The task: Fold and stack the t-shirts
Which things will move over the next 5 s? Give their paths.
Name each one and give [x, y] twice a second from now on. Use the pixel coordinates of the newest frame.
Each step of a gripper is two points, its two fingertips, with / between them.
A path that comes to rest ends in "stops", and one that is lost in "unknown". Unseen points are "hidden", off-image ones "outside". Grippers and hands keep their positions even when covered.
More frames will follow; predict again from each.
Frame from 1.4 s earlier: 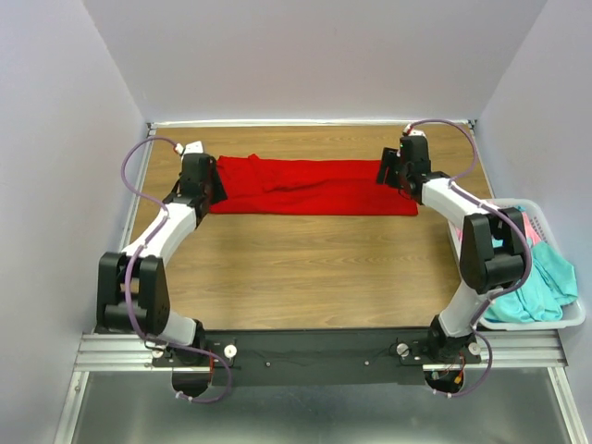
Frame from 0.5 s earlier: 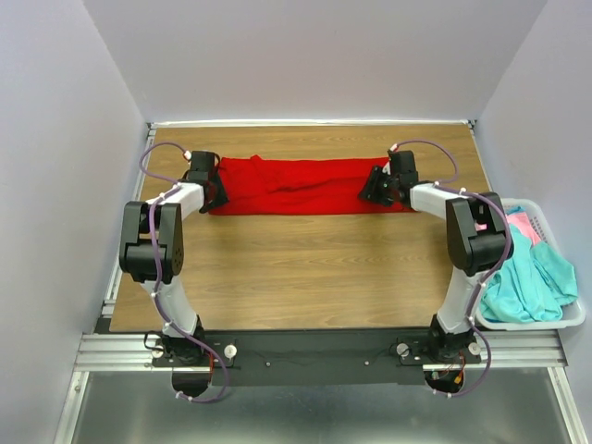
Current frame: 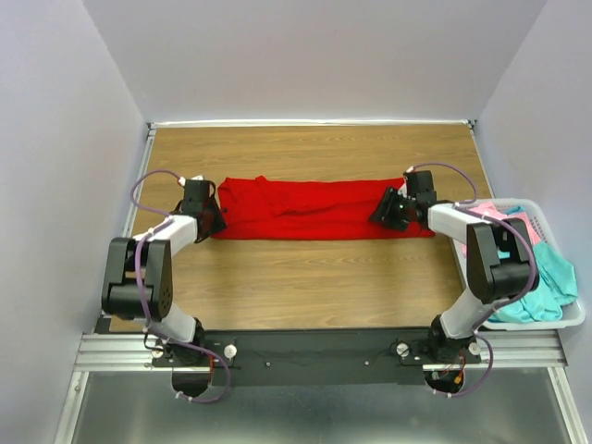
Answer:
red t-shirt: [322, 210] [323, 215] [323, 221] stops
robot's left gripper: [214, 229]/[222, 226] [203, 221]/[219, 214] [193, 205]/[212, 197] [192, 203]/[212, 195] [192, 202]/[211, 194] [193, 202]/[212, 194] [195, 202]/[214, 195] [221, 193]/[238, 187] [246, 186]/[256, 183] [252, 193]/[264, 189] [260, 190]/[264, 189]
robot's right gripper: [370, 220]/[382, 226] [345, 223]/[359, 227] [273, 217]/[286, 222] [275, 223]/[285, 229] [275, 221]/[283, 227] [277, 226]/[283, 232] [280, 229]/[280, 229] stops

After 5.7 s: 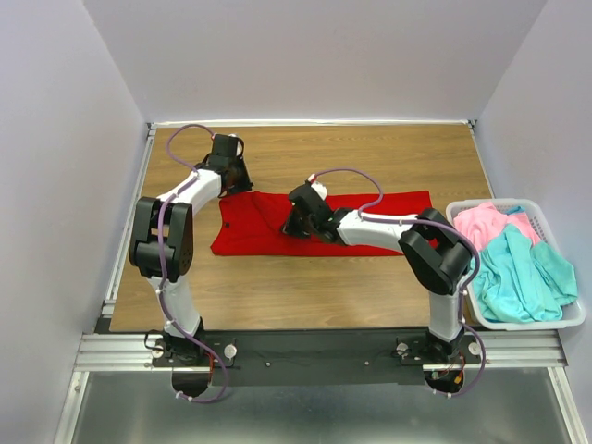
robot's left gripper: [249, 188]/[249, 188] [247, 199]/[254, 197] [247, 208]/[257, 203] [257, 205]/[266, 200] [257, 204]/[263, 201] [260, 201]/[261, 201] [258, 196]/[258, 196] [252, 196]/[252, 196] [249, 210]/[249, 210] [247, 215]/[247, 215] [232, 218]/[243, 211]
robot's right gripper: [281, 230]/[281, 230] [282, 229]/[282, 229] [287, 224]/[287, 224] [290, 225]/[290, 225] [290, 226]/[290, 226] [290, 227]/[290, 227] [290, 227]/[290, 227] [292, 227]/[292, 227] [292, 234]/[292, 234] [290, 240]/[294, 241] [312, 213]/[319, 213]

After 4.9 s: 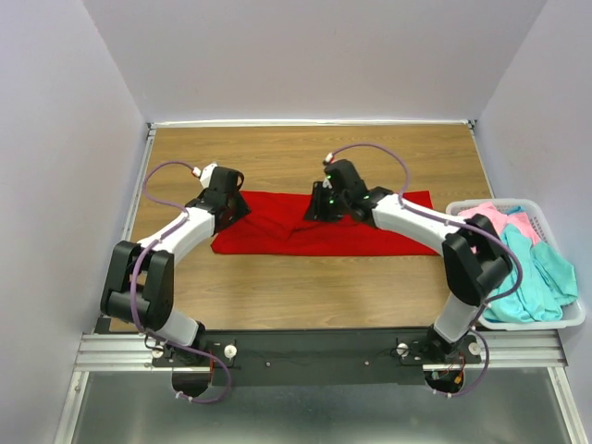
red t-shirt: [324, 224] [324, 224] [326, 222] [327, 219] [327, 216] [341, 191] [356, 188] [356, 188] [349, 194] [328, 211] [311, 220]
robot's left gripper: [234, 216]/[245, 210] [243, 204]/[246, 203] [251, 207]/[253, 206] [208, 170]/[230, 159] [171, 198]/[203, 187] [175, 199]/[207, 189] stops
robot's right gripper: [305, 218]/[311, 219] [288, 218]/[292, 219] [295, 229]/[298, 231] [277, 221]/[283, 219] [259, 232]/[267, 229] [281, 163]/[294, 163] [331, 167]/[346, 165] [373, 239]/[383, 238] [372, 243]/[380, 243] [315, 268]/[325, 267] [270, 276]/[282, 273]

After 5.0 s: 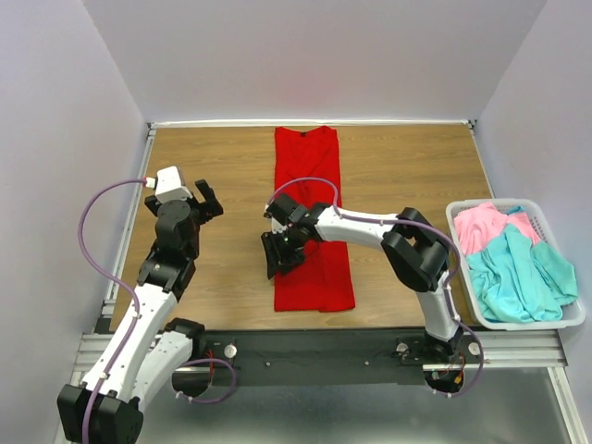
red t-shirt: [311, 220] [311, 220] [311, 220] [311, 220] [311, 220] [311, 220] [311, 221] [310, 223] [308, 203] [307, 190] [307, 188]
robot's left gripper: [178, 199]/[209, 189] [222, 209]/[250, 205] [255, 270]/[281, 271] [266, 285]/[286, 287] [269, 300]/[285, 303] [274, 302]/[281, 304] [281, 305]/[281, 305] [284, 307]/[284, 307] [285, 227]/[285, 227] [278, 204]/[278, 204] [275, 194]/[275, 194]
robot's right gripper: [270, 276]/[282, 273] [339, 256]/[354, 257] [346, 284]/[360, 285] [347, 295]/[353, 296] [350, 297]/[350, 297] [350, 297]/[350, 297] [350, 297]/[350, 297] [349, 293]/[349, 293] [338, 224]/[338, 224] [338, 194]/[338, 194] [336, 189]/[336, 189]

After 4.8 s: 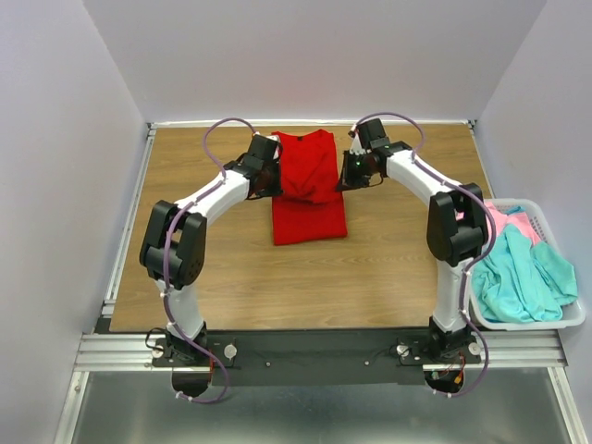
robot's left gripper: [277, 192]/[277, 192] [276, 197]/[276, 197] [267, 187]/[277, 186] [294, 224]/[294, 224] [300, 235]/[301, 235] [299, 239]/[299, 239] [275, 208]/[282, 206] [283, 197]/[286, 197] [272, 201]/[278, 199] [244, 192]/[265, 189] [246, 198]/[266, 197]
robot's right gripper: [337, 190]/[337, 190] [337, 194]/[339, 195] [336, 187]/[346, 187] [314, 212]/[319, 211] [308, 207]/[311, 207] [310, 157]/[316, 156] [324, 173]/[330, 174] [322, 206]/[326, 209] [335, 213]/[339, 218] [301, 233]/[306, 240] [316, 222]/[321, 230]

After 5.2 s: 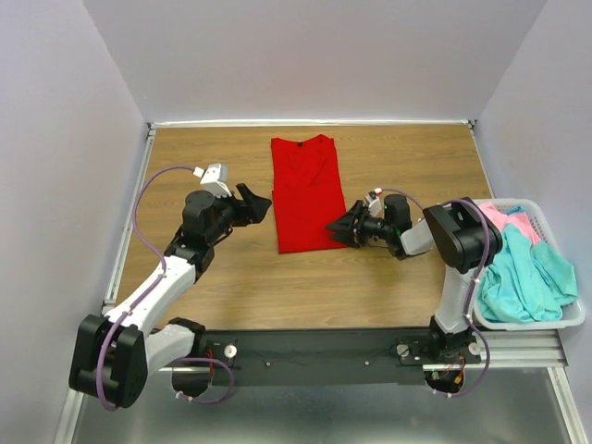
red t-shirt: [309, 194] [310, 195] [310, 196] [310, 196] [310, 197] [311, 197] [311, 197] [311, 197] [310, 197] [310, 206] [312, 217]
robot's left gripper: [250, 201]/[270, 200] [267, 210]/[286, 210] [276, 209]/[300, 210] [271, 222]/[295, 223] [269, 228]/[293, 230] [270, 235]/[293, 237] [277, 245]/[294, 246] [280, 249]/[294, 250] [283, 251]/[291, 252] [287, 253]/[287, 253] [286, 296]/[286, 296]
robot's right gripper: [325, 228]/[330, 237] [332, 221]/[339, 229] [346, 230]/[361, 233] [343, 238]/[355, 239] [344, 243]/[356, 243] [347, 243]/[347, 243] [346, 243]/[346, 243] [346, 243]/[346, 243] [346, 243]/[346, 243] [346, 246]/[346, 246] [350, 287]/[350, 287]

